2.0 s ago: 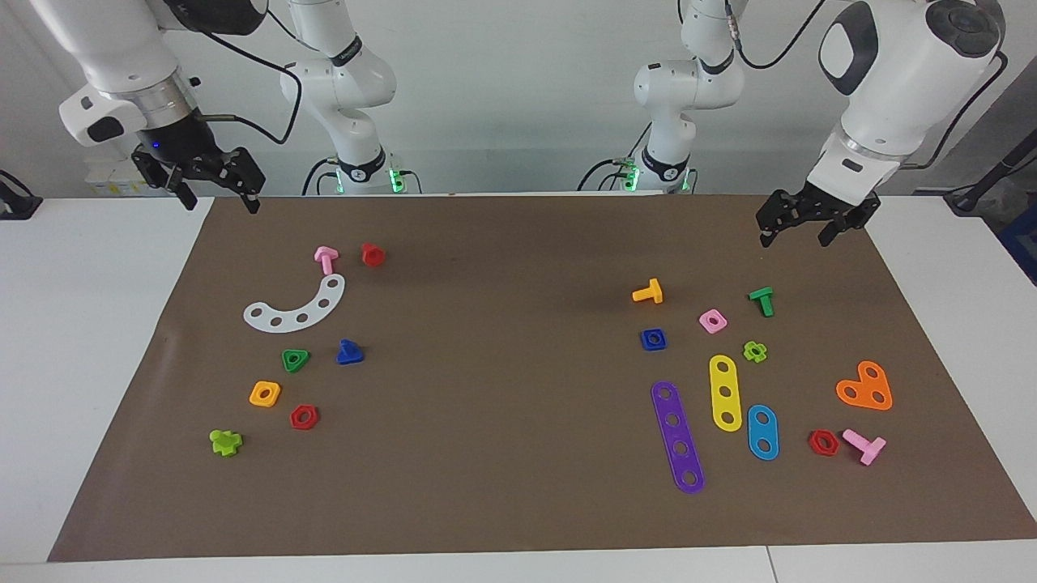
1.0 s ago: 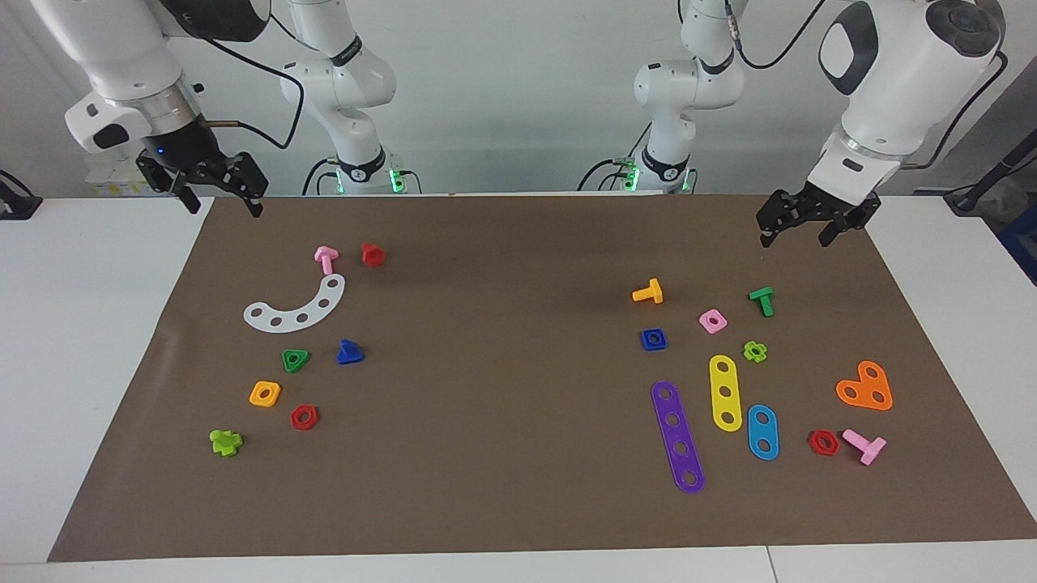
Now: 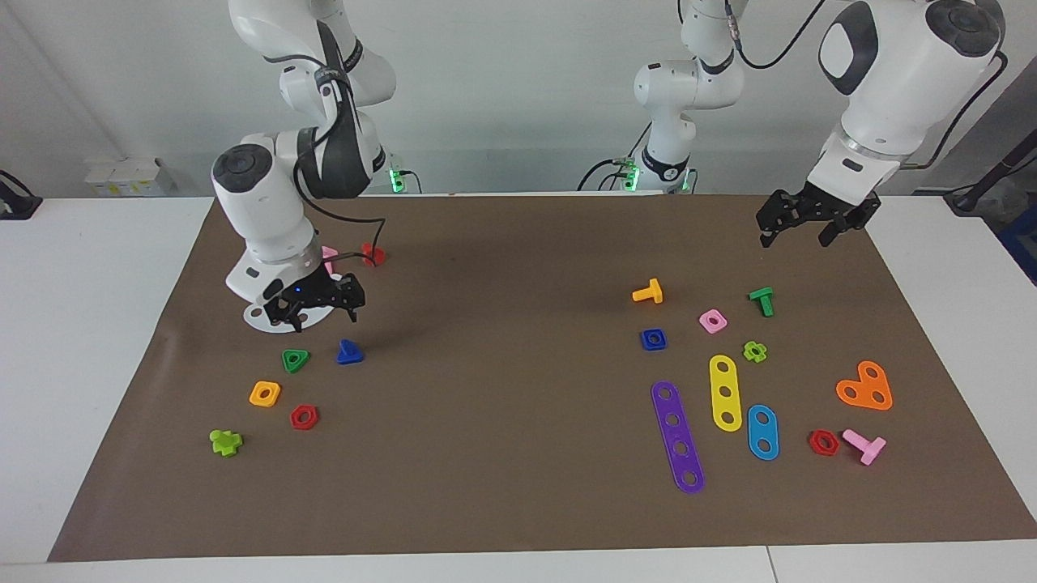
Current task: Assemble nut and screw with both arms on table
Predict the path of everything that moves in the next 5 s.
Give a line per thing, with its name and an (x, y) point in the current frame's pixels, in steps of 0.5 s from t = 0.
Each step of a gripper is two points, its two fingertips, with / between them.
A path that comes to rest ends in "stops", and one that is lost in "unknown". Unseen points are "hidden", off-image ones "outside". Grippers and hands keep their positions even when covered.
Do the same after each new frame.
blue triangular-head screw: (350, 353) (350, 353) (350, 353) (350, 353) (350, 353) (438, 346) (525, 360) (552, 371) stops
robot's left gripper: (768, 242)/(823, 241) (765, 242)/(820, 241) (767, 243)/(822, 242) (765, 243)/(820, 242) (767, 244)/(822, 242) (765, 244)/(820, 243) (728, 273)/(780, 272) (682, 323)/(723, 317) (664, 350)/(698, 342) (648, 352)/(679, 346) (639, 346)/(667, 341)
robot's right gripper: (303, 331)/(353, 322) (321, 356)/(366, 347) (336, 356)/(361, 350) (344, 354)/(355, 351) (347, 357)/(356, 355) (432, 342)/(442, 341) (543, 361)/(552, 361) (544, 370)/(554, 371) (530, 363)/(566, 363) (407, 329)/(461, 333) (251, 283)/(308, 287)

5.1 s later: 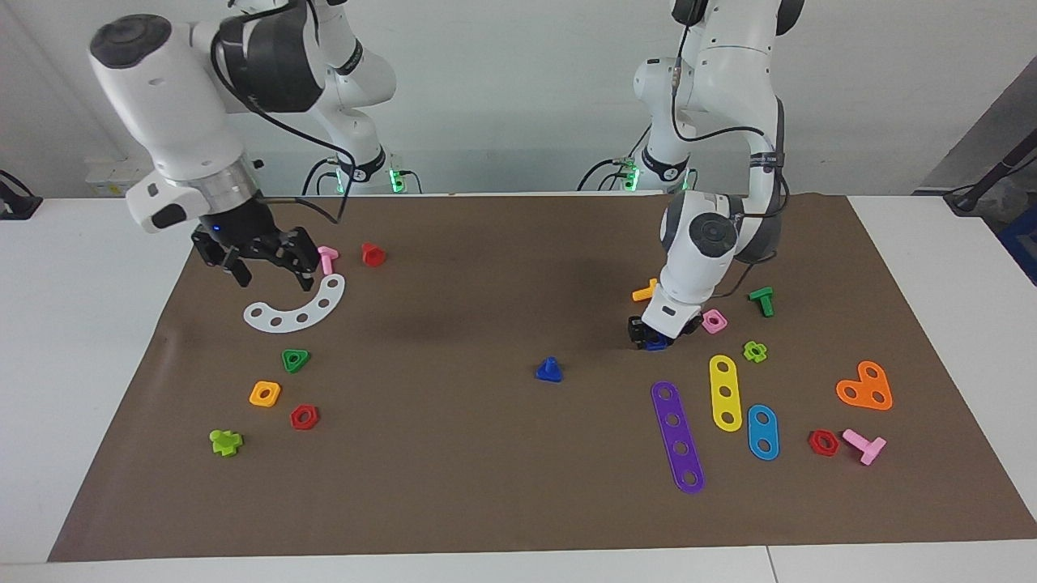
blue square nut: (653, 338) (653, 338) (615, 345) (566, 357) (549, 363) stops
robot's left gripper: (639, 345)/(667, 341) (643, 340)/(664, 338) (632, 347)/(654, 346) (549, 356)/(571, 355) (538, 361)/(560, 360) (535, 359)/(557, 358) (527, 358)/(571, 356) (620, 341)/(668, 337) (746, 282)/(794, 285) (785, 234)/(840, 232) (790, 226)/(846, 223)
robot's right gripper: (238, 275)/(296, 279) (185, 226)/(240, 231) (181, 211)/(239, 215) (205, 217)/(262, 219) (214, 216)/(272, 219) (223, 217)/(281, 222) stops

